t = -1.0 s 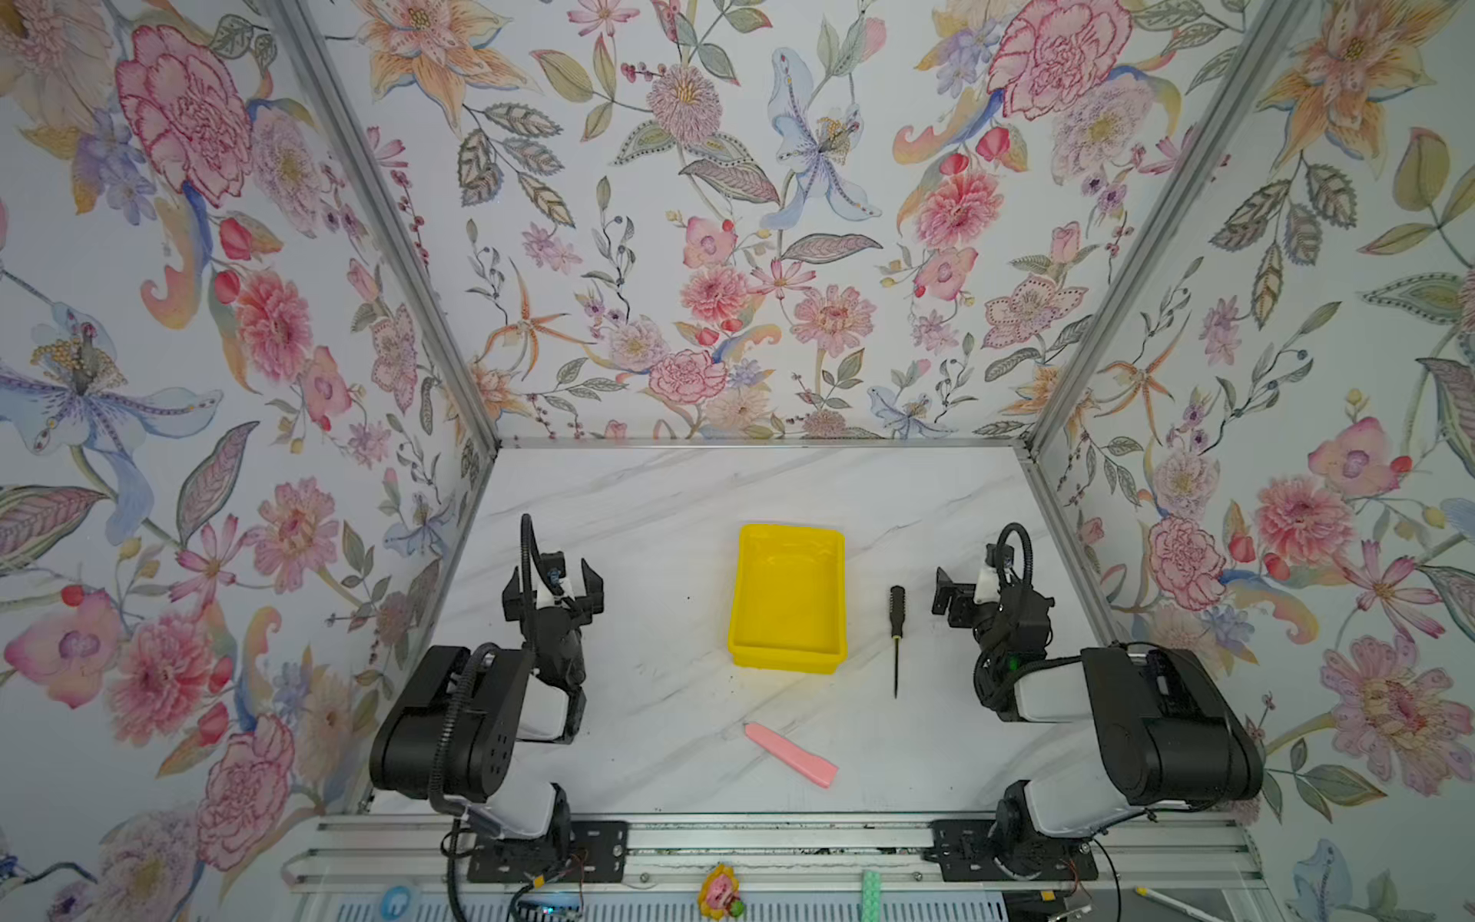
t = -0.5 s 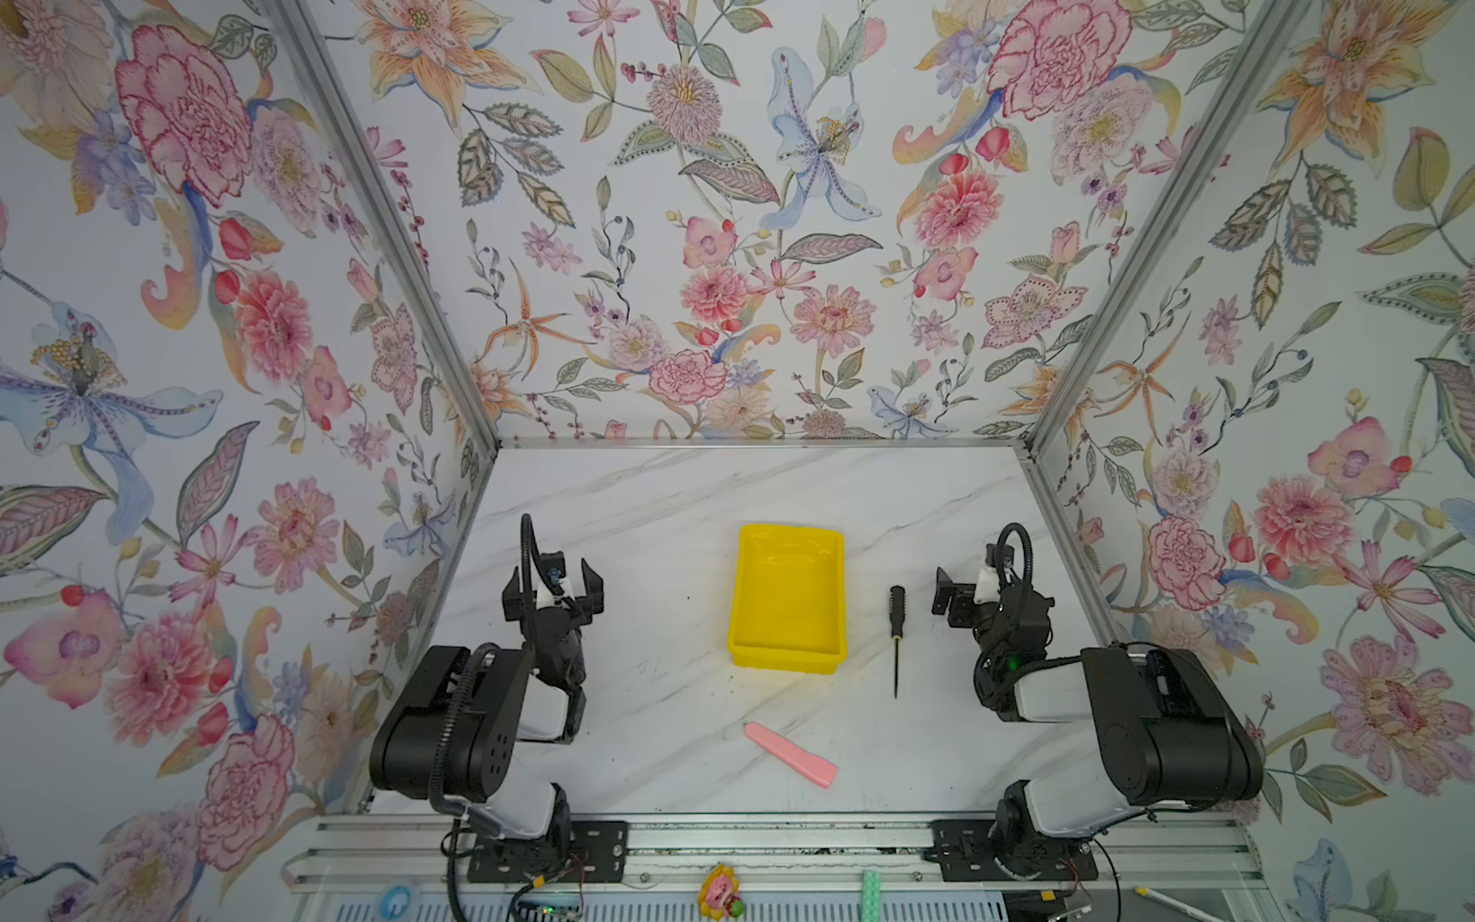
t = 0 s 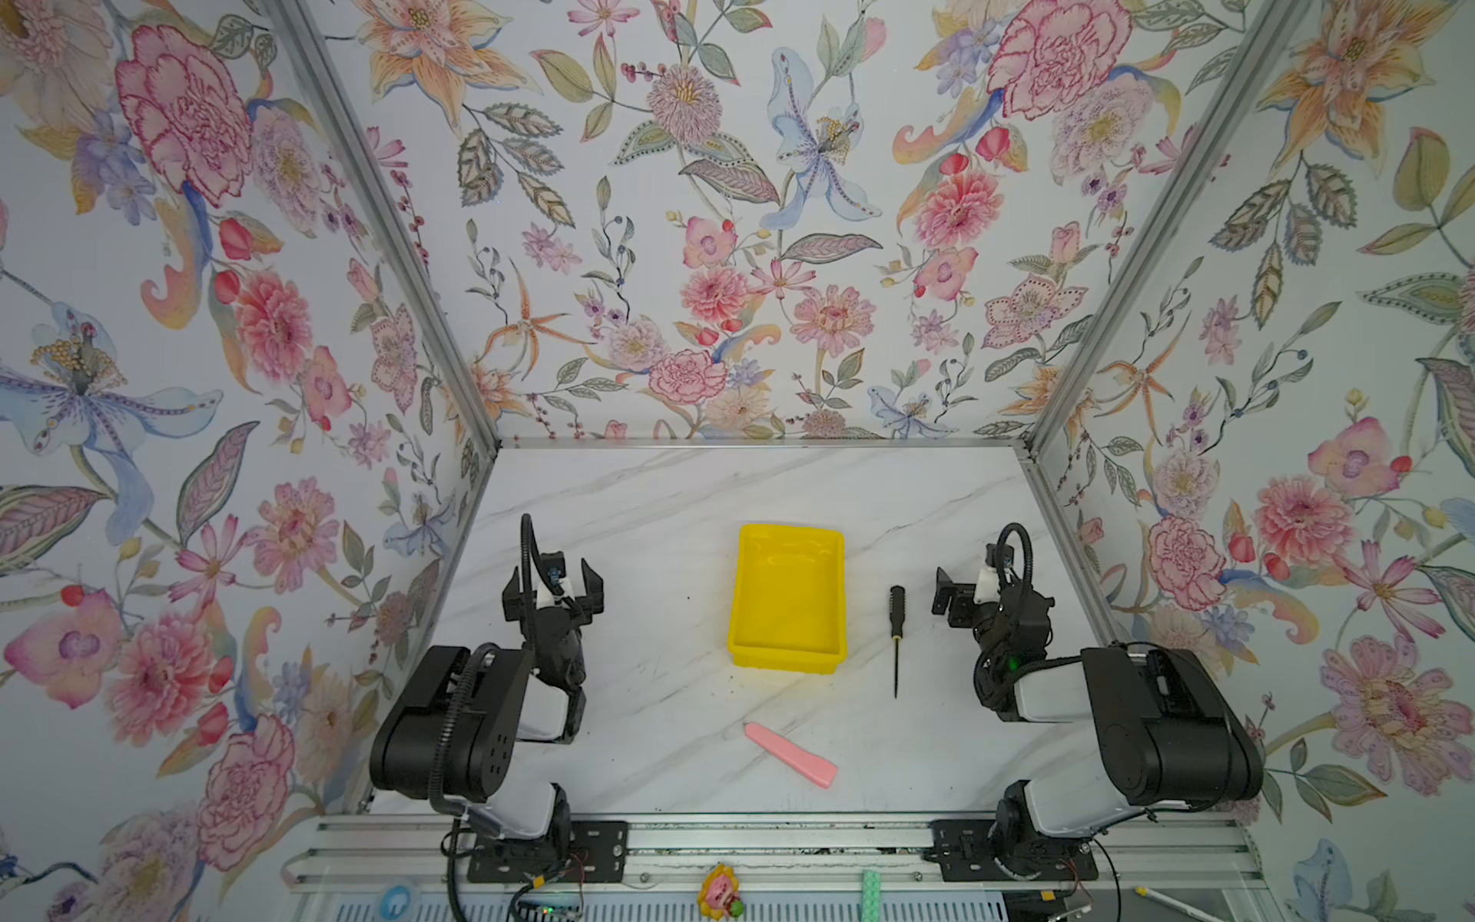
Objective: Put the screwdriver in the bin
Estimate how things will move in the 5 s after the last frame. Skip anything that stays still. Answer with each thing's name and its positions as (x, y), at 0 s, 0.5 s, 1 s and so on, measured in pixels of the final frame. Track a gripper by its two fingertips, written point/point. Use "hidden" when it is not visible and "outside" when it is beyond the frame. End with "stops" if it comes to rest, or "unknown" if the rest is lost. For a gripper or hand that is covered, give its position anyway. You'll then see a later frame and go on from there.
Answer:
black-handled screwdriver: (897, 634) (897, 634) (897, 634) (897, 634) (897, 634) (897, 634) (897, 634) (900, 634) (902, 625) (881, 589) (805, 571)
left gripper: (519, 565)/(583, 558) (519, 565)/(583, 558) (511, 558)/(577, 548) (503, 551)/(572, 539) (571, 545)/(624, 537) (689, 540)/(716, 542) (797, 549)/(814, 560) (800, 565)/(811, 582) (800, 581)/(807, 601) (782, 592)/(789, 611) (743, 604)/(750, 620)
right gripper: (938, 569)/(993, 565) (938, 569)/(993, 565) (940, 556)/(997, 551) (942, 542)/(1001, 538) (923, 556)/(977, 552) (891, 587)/(935, 584) (871, 611)/(913, 609) (883, 613)/(914, 612) (891, 607)/(914, 607) (870, 569)/(893, 569) (796, 554)/(817, 554)

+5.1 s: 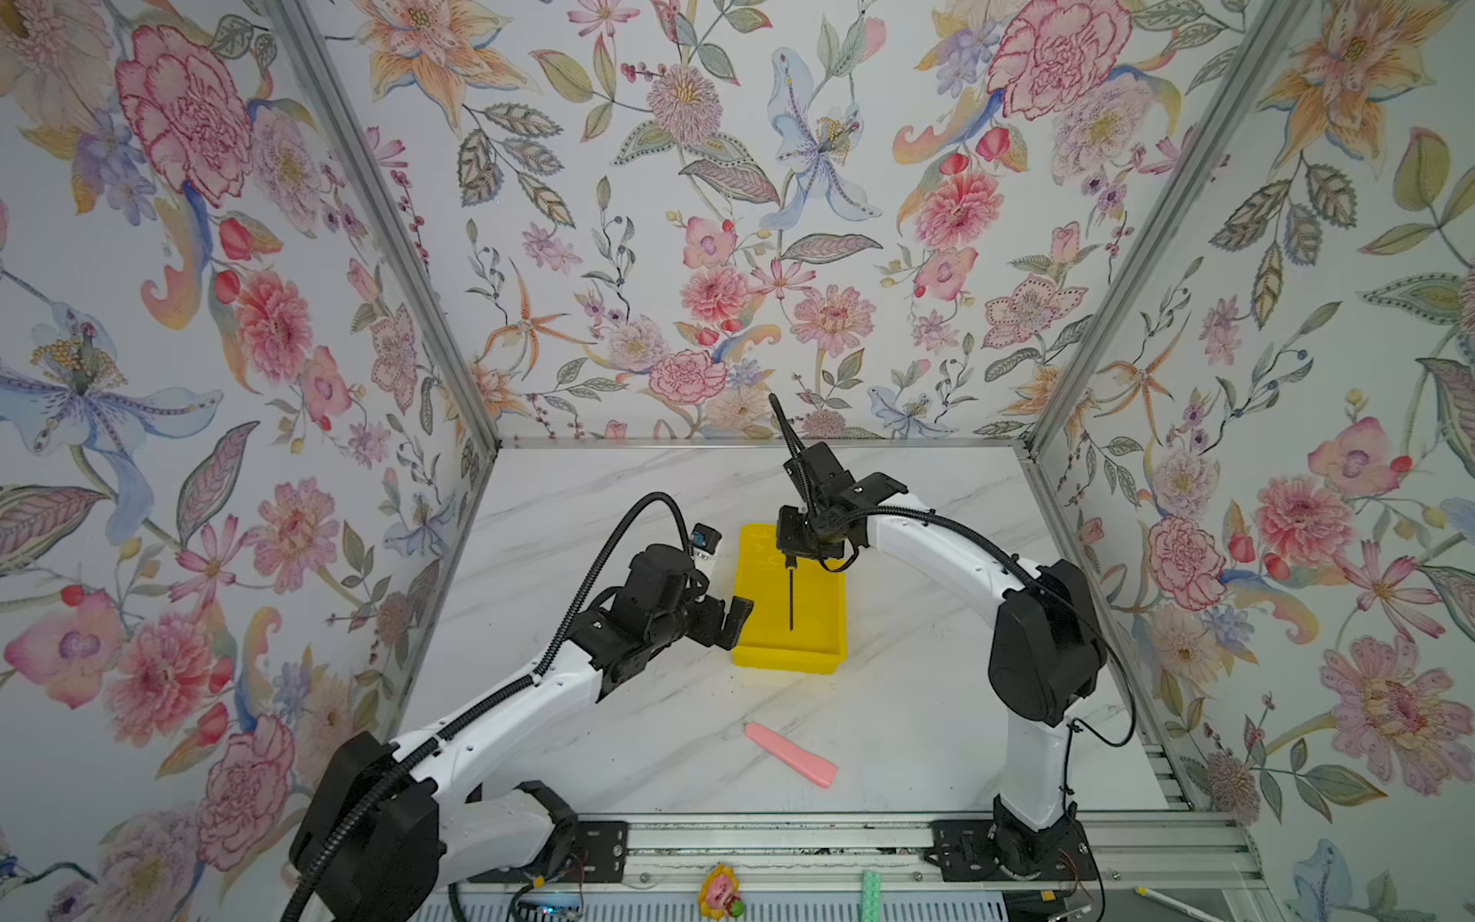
black-handled screwdriver: (790, 567) (781, 583) (781, 592) stops
left gripper: (735, 606)/(742, 622) (724, 604)/(731, 618) (724, 604)/(731, 618) (720, 603)/(731, 616) (717, 602)/(731, 614) (679, 581)/(708, 588) (628, 562)/(674, 563) (562, 570)/(622, 567) (514, 576)/(583, 568) (519, 569)/(585, 561) (529, 551)/(596, 550)
right gripper: (781, 551)/(802, 551) (772, 565)/(793, 565) (772, 574)/(793, 574) (769, 572)/(792, 574) (766, 570)/(791, 574) (793, 552)/(825, 552) (837, 537)/(877, 534) (918, 551)/(961, 553) (974, 558)/(1021, 565) (964, 554)/(1013, 558) (951, 557)/(1005, 557)

